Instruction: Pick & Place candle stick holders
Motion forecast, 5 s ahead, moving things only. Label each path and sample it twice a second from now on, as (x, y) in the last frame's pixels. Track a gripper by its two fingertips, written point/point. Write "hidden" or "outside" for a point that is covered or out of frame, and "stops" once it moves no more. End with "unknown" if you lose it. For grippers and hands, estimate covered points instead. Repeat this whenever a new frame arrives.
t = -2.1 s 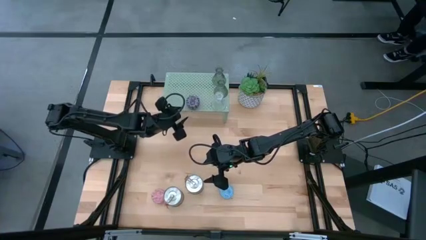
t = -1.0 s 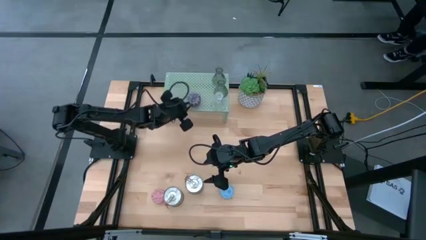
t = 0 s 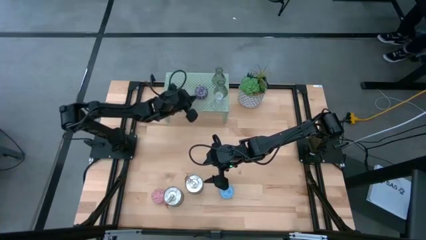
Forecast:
robot's left gripper: (196, 97)/(197, 98) (203, 103)/(203, 104) (201, 92)/(201, 92) (200, 85)/(200, 85) (206, 100)/(206, 100) (198, 88)/(198, 88) (199, 88)/(199, 88) (193, 127)/(193, 127) (186, 155)/(186, 155) (183, 164)/(183, 164) (186, 166)/(186, 166)
robot's right gripper: (204, 182)/(204, 164) (205, 182)/(204, 165) (205, 182)/(204, 165) (205, 182)/(204, 165) (205, 182)/(204, 165) (204, 180)/(204, 162) (206, 182)/(206, 165) (210, 190)/(208, 172) (210, 190)/(208, 172) (222, 203)/(218, 186) (235, 215)/(231, 198)

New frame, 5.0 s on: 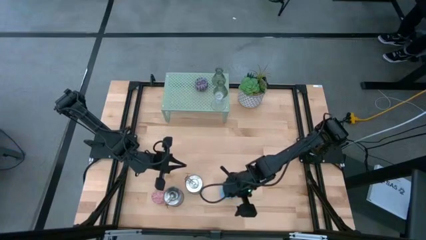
blue candle tin: (226, 192) (226, 192) (226, 192) (226, 192) (226, 192) hidden hidden hidden (213, 172) (206, 167) (203, 171)
robot's left gripper: (186, 166)/(186, 166) (187, 166)/(187, 166) (187, 165)/(187, 166) (187, 165)/(187, 165) (187, 165)/(187, 165) (187, 164)/(187, 165) (187, 164)/(187, 165) (187, 164)/(187, 165) (190, 161)/(188, 168) (199, 165)/(196, 173) (202, 165)/(200, 172)
robot's right gripper: (235, 215)/(231, 198) (232, 206)/(232, 188) (229, 204)/(232, 187) (229, 201)/(229, 182) (227, 201)/(226, 183) (230, 198)/(226, 180) (228, 193)/(225, 180) (227, 185)/(226, 172) (215, 178)/(214, 164) (206, 173)/(206, 160) (204, 177)/(203, 165)

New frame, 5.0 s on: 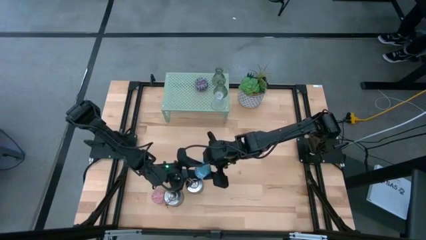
blue candle tin: (203, 171) (203, 170) (199, 160) (193, 135) (193, 117) (195, 109) (195, 106) (196, 105) stops
robot's left gripper: (202, 165)/(200, 172) (202, 168)/(200, 173) (198, 157)/(197, 164) (192, 132)/(192, 138) (191, 113)/(192, 119) (193, 106)/(193, 112) (195, 102)/(195, 108) (194, 98)/(197, 107) (196, 99)/(200, 109) (197, 98)/(202, 110) (197, 108)/(200, 119)

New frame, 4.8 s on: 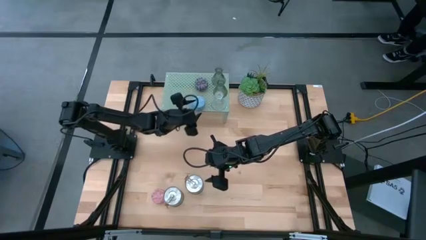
blue candle tin: (198, 103) (198, 103) (198, 101) (200, 96) stops
robot's left gripper: (196, 101)/(201, 113) (195, 115)/(196, 118) (196, 109)/(196, 109) (198, 102)/(198, 102) (199, 102)/(199, 102) (182, 129)/(182, 130) (163, 161)/(160, 169) (157, 181)/(153, 192) (161, 190)/(158, 201) (162, 194)/(160, 204) (163, 195)/(159, 206)

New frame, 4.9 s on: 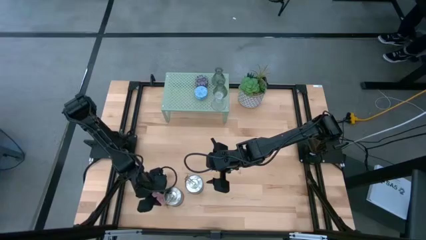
pink candle tin: (159, 197) (160, 198) (163, 195) (164, 192) (163, 191) (158, 194) (156, 195) (156, 195) (157, 193) (158, 189) (162, 185)
silver candle stick holder: (174, 197) (177, 197) (181, 198) (182, 199) (178, 199) (173, 201) stops
robot's left gripper: (164, 194)/(160, 205) (168, 195)/(163, 206) (174, 193)/(171, 204) (176, 189)/(173, 201) (174, 188)/(172, 200) (173, 190)/(168, 204) (155, 187)/(152, 201) (157, 187)/(154, 201) (158, 188)/(157, 202) (160, 186)/(159, 198) (160, 183)/(160, 192)

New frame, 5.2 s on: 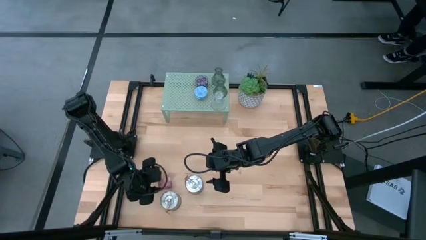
pink candle tin: (164, 183) (166, 163) (175, 136) (183, 112) (187, 102) (189, 101) (190, 99) (190, 99) (190, 99) (193, 101) (194, 101)
robot's left gripper: (162, 180)/(162, 189) (163, 161)/(164, 168) (172, 135)/(175, 139) (180, 112)/(184, 114) (186, 105)/(190, 106) (184, 103)/(189, 104) (183, 96)/(189, 99) (169, 90)/(172, 91) (180, 100)/(180, 100) (187, 105)/(187, 105) (192, 111)/(192, 111)

